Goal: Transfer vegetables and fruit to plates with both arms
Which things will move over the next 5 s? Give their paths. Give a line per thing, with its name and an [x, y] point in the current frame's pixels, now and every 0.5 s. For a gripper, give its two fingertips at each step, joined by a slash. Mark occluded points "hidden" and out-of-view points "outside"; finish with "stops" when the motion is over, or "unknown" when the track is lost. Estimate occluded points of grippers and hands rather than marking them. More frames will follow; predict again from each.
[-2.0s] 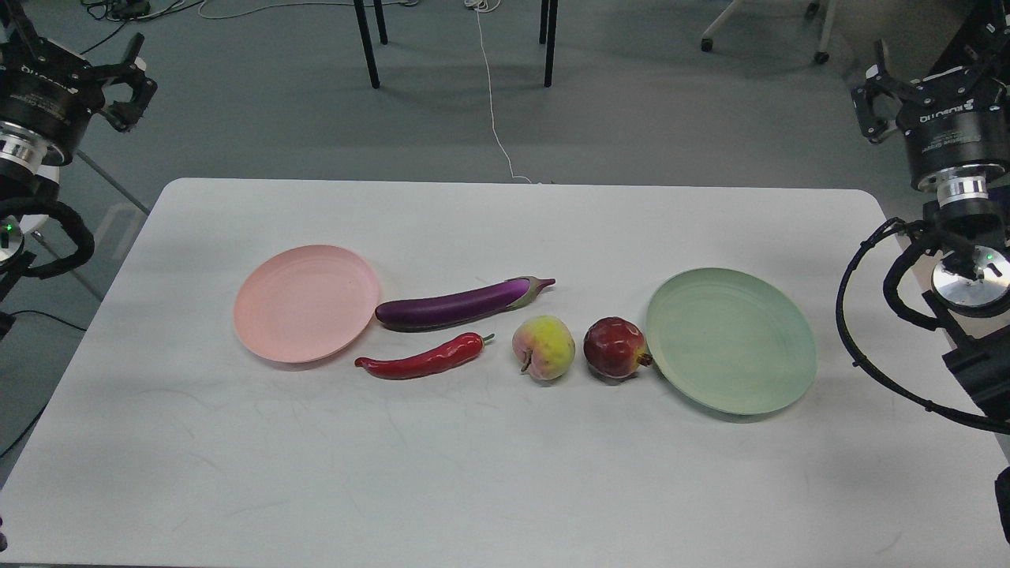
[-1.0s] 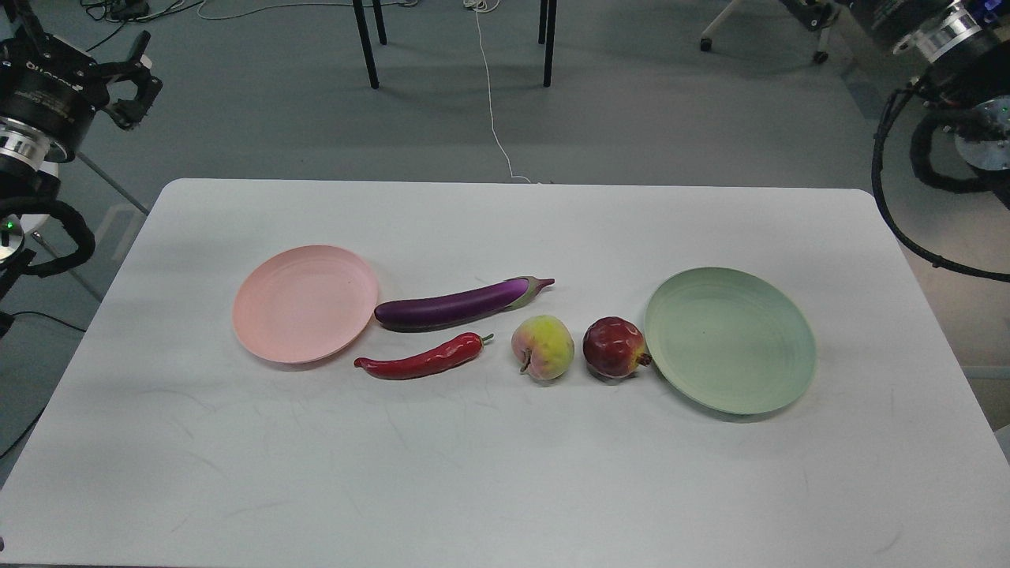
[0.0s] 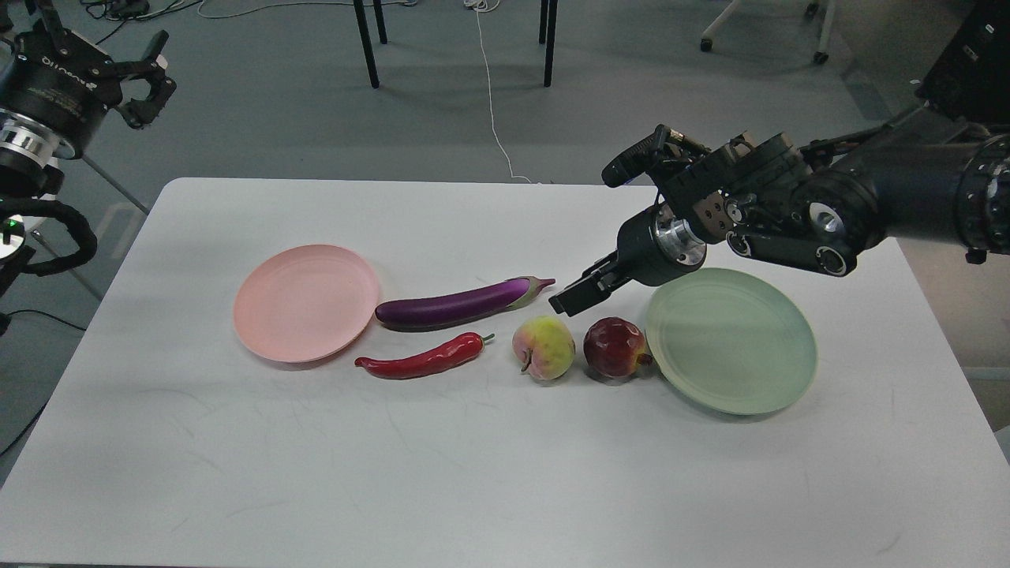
dark red pomegranate: [615, 347] [615, 347] [615, 347] [614, 341] [679, 308] [747, 320] [745, 329] stops
yellow-pink peach: [543, 347] [543, 347] [543, 347] [543, 347] [543, 347] [543, 347] [543, 347] [543, 347] [540, 348] [544, 317] [674, 284]
robot's left gripper: outside/[161, 31] outside/[158, 30] outside/[160, 31] outside/[159, 33] outside/[158, 29] outside/[169, 18] outside/[165, 11] outside/[150, 7] outside/[138, 4] outside/[137, 5] outside
robot's right gripper: [556, 306]/[599, 274] [593, 338]/[632, 302] [596, 348]/[632, 317] [601, 342]/[619, 326] [704, 280]/[734, 265] [729, 318]/[773, 304] [665, 253]/[710, 237] [542, 336]/[580, 301] [524, 356]/[558, 323] [521, 351]/[543, 330] [658, 276]/[686, 261]

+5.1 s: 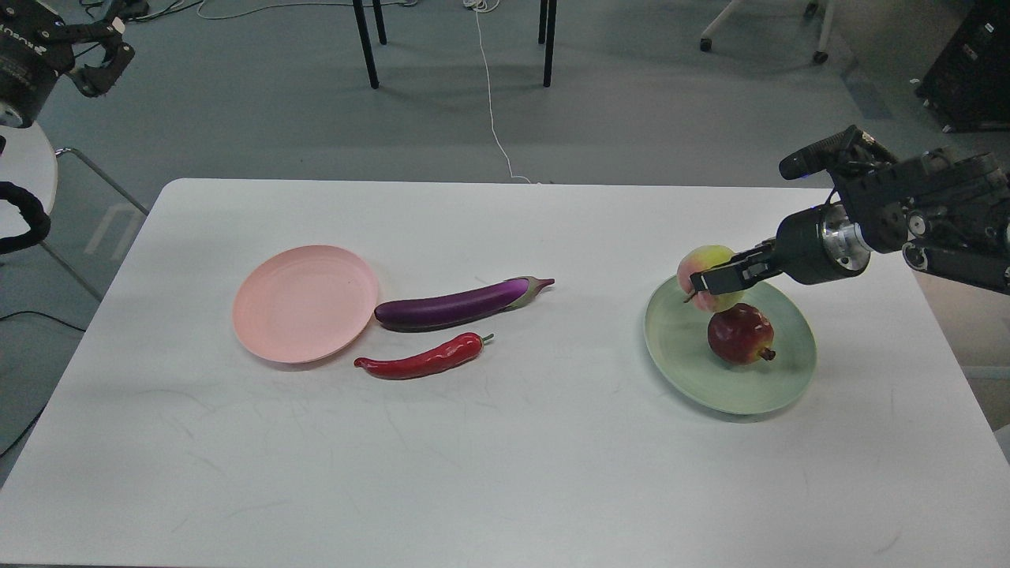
dark red pomegranate: [740, 334] [760, 345] stops
yellow-pink peach: [710, 278] [718, 297] [704, 307] stops
purple eggplant: [462, 306] [462, 306] [462, 306] [462, 306] [462, 306] [462, 306] [462, 306] [463, 306] [466, 269] [416, 223] [307, 281]
robot's left gripper: outside outside outside outside/[214, 14] [380, 74]/[354, 114] [471, 239]/[425, 216] [477, 313]/[448, 282] [464, 318]/[445, 299] [475, 300]/[468, 294] [365, 200]/[356, 194] [306, 300]/[271, 280]
robot's right gripper: [692, 281]/[721, 268] [702, 305]/[740, 289] [686, 289]/[730, 273] [679, 94]/[715, 118] outside/[802, 59] [958, 107]/[875, 160] [967, 156]/[886, 203] [966, 154]/[884, 201] [953, 146]/[870, 192] [957, 142]/[873, 188] [952, 137]/[868, 183]

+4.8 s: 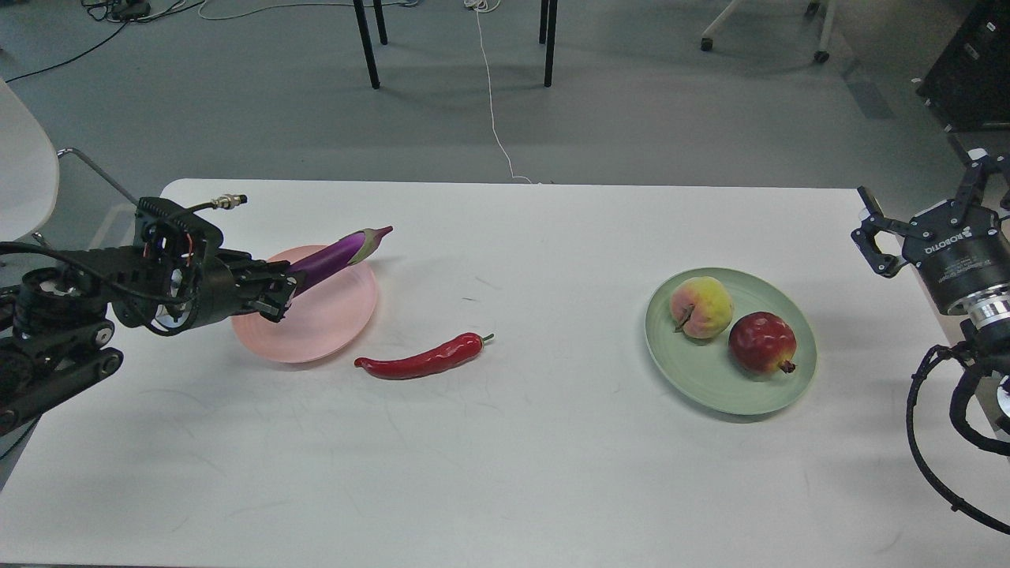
purple eggplant: [306, 275] [311, 294] [315, 309] stops
red chili pepper: [425, 360] [425, 360] [425, 360] [425, 360] [425, 360] [438, 334] [403, 302] [331, 275] [296, 266] [298, 271] [305, 280]
robot's left gripper: [300, 283]/[289, 277] [318, 301]/[274, 276] [392, 288]/[352, 251] [462, 349]/[435, 307] [454, 378]/[442, 358] [458, 346]/[455, 340] [391, 274]/[386, 268] [339, 278]/[332, 271] [313, 275]/[304, 267] [331, 295]/[298, 265] [357, 231]/[305, 211]
robot's right gripper: [949, 138]/[866, 184] [949, 138]/[866, 184] [958, 135]/[874, 181] [965, 134]/[879, 181] [973, 132]/[885, 178] [987, 125]/[897, 172] [993, 126]/[902, 172] [982, 122]/[892, 168] stops

